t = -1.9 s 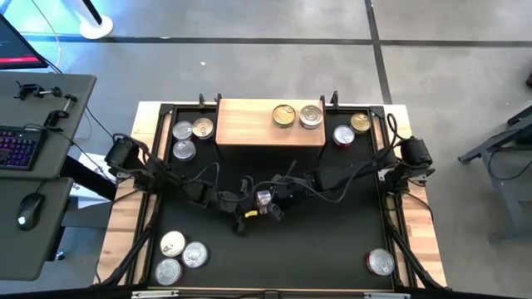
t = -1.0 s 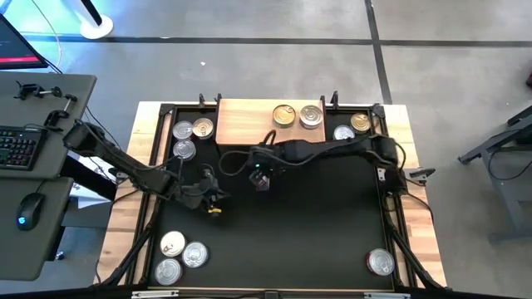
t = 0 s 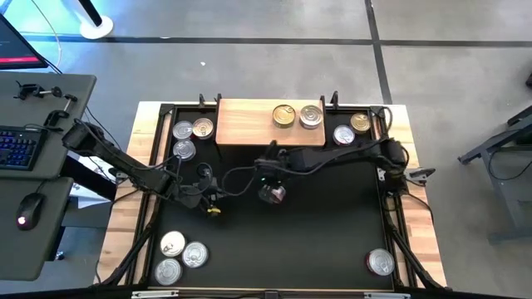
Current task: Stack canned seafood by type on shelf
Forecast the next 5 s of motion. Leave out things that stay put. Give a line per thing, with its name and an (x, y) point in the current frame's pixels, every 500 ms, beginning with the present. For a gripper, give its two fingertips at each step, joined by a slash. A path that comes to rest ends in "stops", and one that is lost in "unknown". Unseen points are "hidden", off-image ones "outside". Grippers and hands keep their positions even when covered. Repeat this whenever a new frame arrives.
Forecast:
silver can with blue label: (274, 192) (280, 196) (283, 198) (281, 198) (301, 157) (320, 115) (316, 113) (312, 111) stops
right gripper: (267, 199)/(280, 184) (278, 206)/(278, 186) (276, 205)/(282, 188) (274, 204)/(280, 188) (297, 162)/(302, 149) (320, 119)/(324, 110) (315, 115)/(320, 108) (310, 112)/(315, 105) (307, 110)/(313, 103) stops

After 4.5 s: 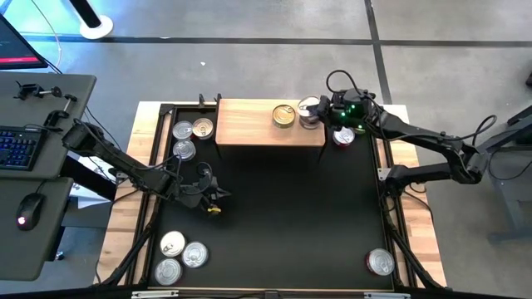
left gripper: (232, 195)/(230, 194) (232, 195)/(230, 194) (232, 195)/(230, 194) (232, 195)/(230, 194) (232, 195)/(230, 194) (234, 193)/(232, 191) (244, 181)/(242, 178) (283, 142)/(281, 139) (309, 120)/(307, 118) (310, 112)/(309, 110) (310, 113)/(309, 111)
right gripper: (307, 110)/(313, 103) (307, 106)/(313, 100) (308, 102)/(313, 98) (312, 97)/(318, 93) (320, 89)/(332, 85) (323, 94)/(336, 86) (323, 102)/(336, 92) (326, 99)/(337, 89) (324, 98)/(334, 87) (323, 98)/(334, 86) (324, 103)/(333, 91)

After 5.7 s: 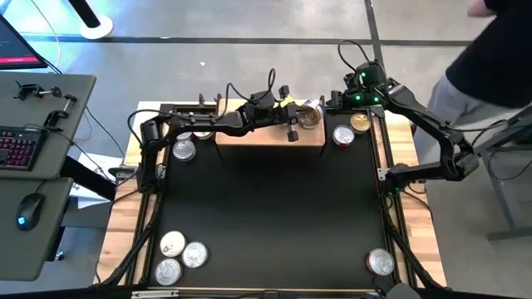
left gripper: (313, 112)/(312, 110) (313, 109)/(312, 107) (313, 109)/(313, 106) (313, 109)/(313, 106) (313, 109)/(313, 106) (314, 108)/(313, 106) (314, 108)/(313, 106) (311, 99)/(310, 96) (302, 105)/(301, 102) (289, 125)/(288, 123) (277, 144)/(276, 142)
right gripper: (325, 103)/(334, 91) (320, 109)/(324, 96) (322, 110)/(329, 95) (323, 109)/(333, 93) (322, 106)/(330, 91) (321, 106)/(324, 93) (319, 105)/(325, 90) (322, 92)/(335, 78) (332, 100)/(345, 86) (344, 127)/(350, 109) (355, 152)/(353, 131)

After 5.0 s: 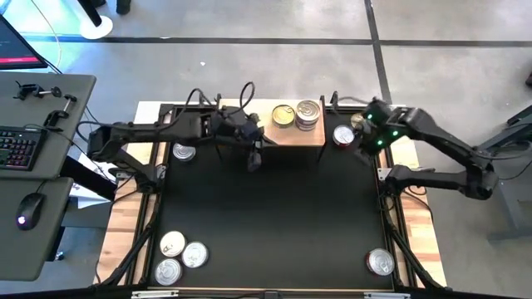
silver can with red label: (343, 135) (343, 135) (346, 149) (346, 168) (321, 186) (291, 207) (277, 226) (276, 226) (270, 227) (268, 224) (266, 224)
left gripper: (278, 145)/(277, 142) (271, 137)/(270, 135) (252, 132)/(251, 129) (249, 133)/(248, 131) (260, 158)/(259, 155) (270, 190)/(268, 186) (270, 213)/(268, 209) (263, 223)/(261, 218) (274, 228)/(273, 221) (268, 227)/(267, 217) (267, 229)/(264, 216)
right gripper: (356, 153)/(354, 131) (343, 145)/(344, 129) (342, 157)/(343, 141) (341, 176)/(343, 159) (318, 195)/(317, 177) (291, 216)/(287, 196) (284, 230)/(278, 212) (290, 224)/(288, 208) (276, 233)/(271, 216) stops

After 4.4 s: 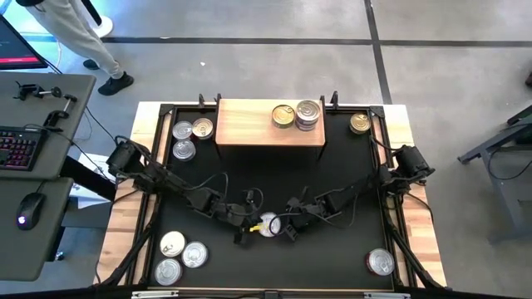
left gripper: (269, 227)/(267, 218) (267, 229)/(264, 216) (265, 232)/(262, 215) (258, 225)/(255, 210) (246, 212)/(244, 203) (235, 199)/(234, 196) (230, 195)/(229, 192) (225, 191)/(223, 188) (219, 186)/(218, 184) (211, 178)/(210, 176) (205, 172)/(205, 170)
right gripper: (275, 233)/(270, 215) (273, 232)/(269, 215) (270, 231)/(267, 215) (270, 227)/(265, 214) (270, 222)/(262, 213) (271, 216)/(259, 211) (269, 220)/(257, 216) (267, 224)/(255, 220) (265, 217)/(254, 213) (263, 166)/(258, 159) (260, 124)/(260, 115)

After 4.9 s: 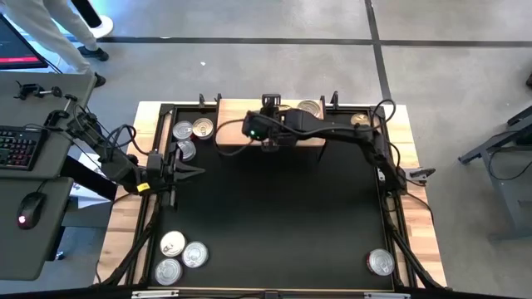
silver pull-tab can: (194, 254) (194, 254) (194, 254) (194, 254) (194, 254) (194, 254) (194, 254) (204, 252) (243, 234) (265, 224) (265, 223)
left gripper: (205, 172)/(205, 169) (206, 172)/(205, 170) (206, 173)/(205, 170) (208, 179)/(207, 176) (212, 188)/(211, 185) (201, 228)/(208, 221) (191, 263)/(204, 249) (203, 263)/(211, 243) (246, 245)/(249, 224) (260, 226)/(259, 208) (244, 226)/(244, 210)
right gripper: (260, 125)/(260, 115) (260, 123)/(260, 114) (260, 122)/(260, 113) (262, 124)/(257, 118) (264, 130)/(251, 127) (269, 159)/(253, 153) (293, 198)/(286, 184) (312, 214)/(307, 198) (311, 217)/(306, 201) (300, 213)/(298, 196) (281, 211)/(282, 194)

